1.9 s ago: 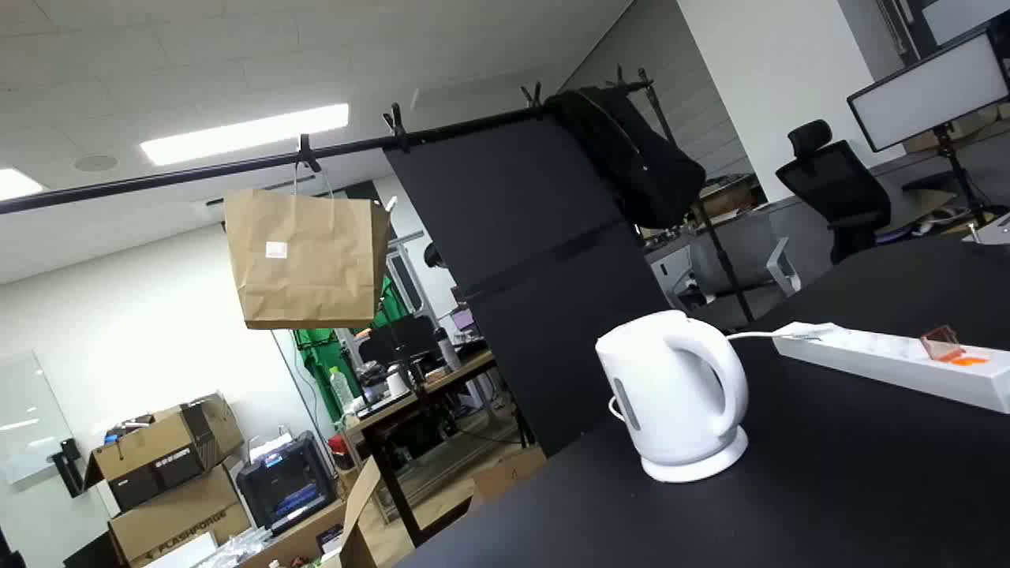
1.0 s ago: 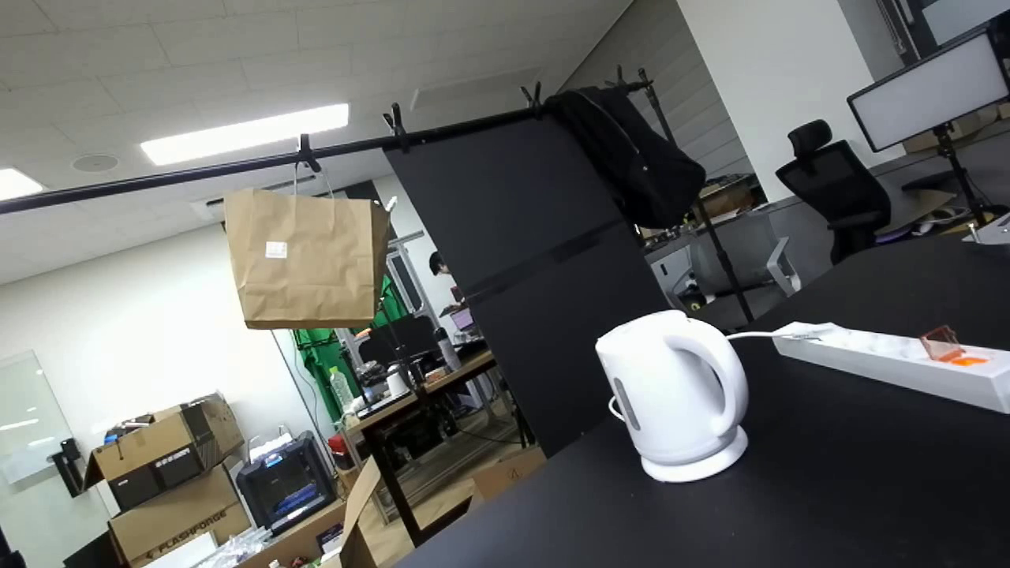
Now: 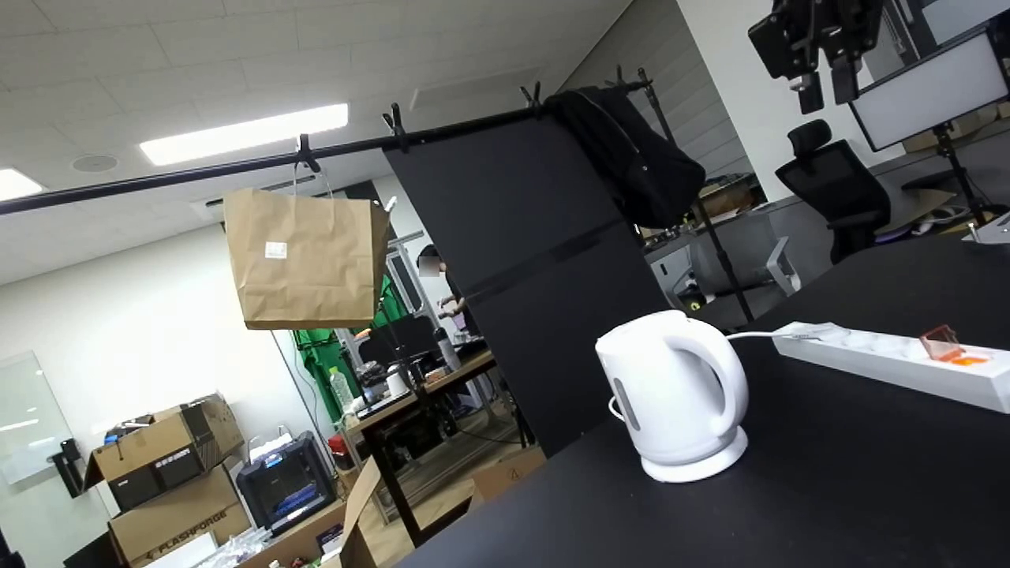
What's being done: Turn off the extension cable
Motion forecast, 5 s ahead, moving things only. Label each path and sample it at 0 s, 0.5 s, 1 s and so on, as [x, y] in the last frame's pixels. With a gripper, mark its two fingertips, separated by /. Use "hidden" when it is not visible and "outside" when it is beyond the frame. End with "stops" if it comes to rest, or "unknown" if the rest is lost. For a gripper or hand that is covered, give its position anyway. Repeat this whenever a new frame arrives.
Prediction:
black robot gripper: [814, 110]/[847, 101] [820, 129]/[840, 123] [845, 159]/[856, 155] [898, 207]/[908, 203] [954, 264]/[963, 260] [958, 289]/[968, 287] [948, 304]/[958, 302] [937, 317]/[946, 314] [925, 330]/[934, 327] [918, 327]/[928, 325] [921, 305]/[930, 303]

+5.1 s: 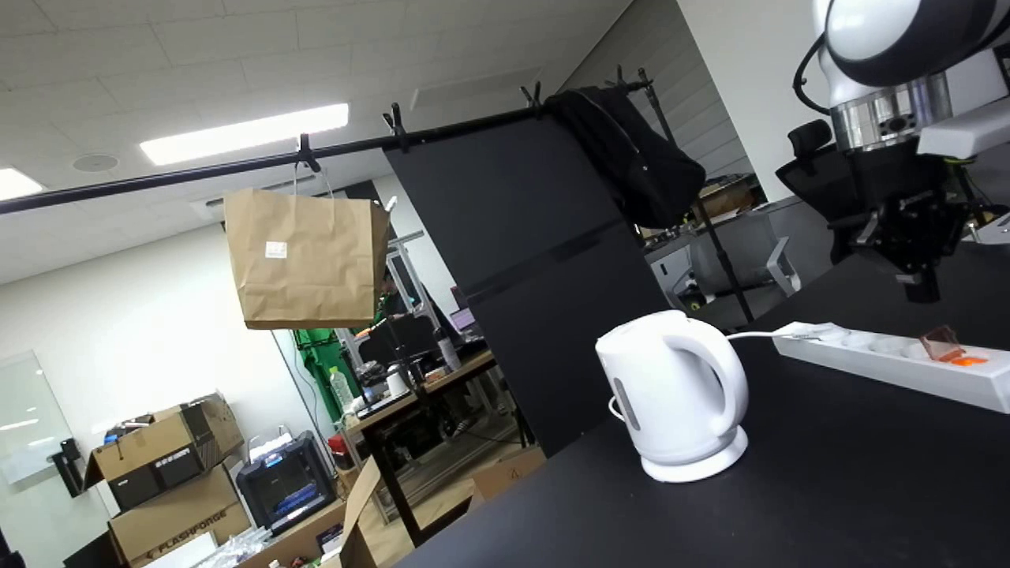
black robot gripper: [922, 301]/[931, 300] [964, 297]/[974, 294] [980, 312]/[989, 309] [980, 327]/[989, 324] [976, 334]/[986, 330] [963, 354]/[972, 350] [956, 364]/[965, 361] [954, 364]/[964, 362] [954, 365]/[963, 363] [957, 369]/[966, 366] [961, 372]/[967, 369]

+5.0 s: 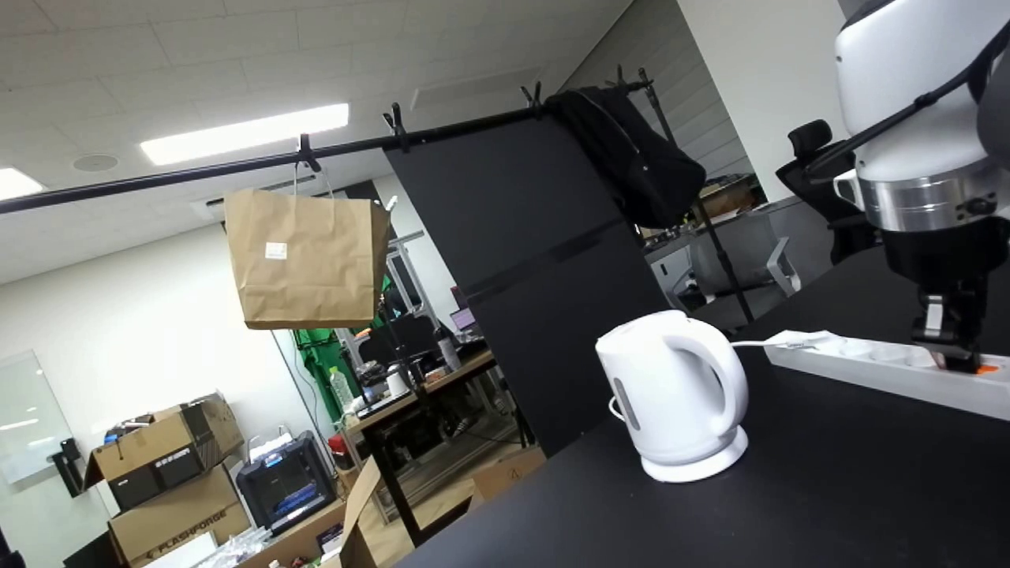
black robot gripper: [961, 372]/[967, 369] [961, 373]/[966, 370] [965, 378]/[970, 374] [974, 381]/[981, 378] [978, 382]/[986, 379] [981, 381]/[989, 377] [984, 379]/[992, 376] [987, 379]/[995, 376] [973, 356]/[983, 353] [948, 327]/[961, 321] [942, 314]/[982, 268]

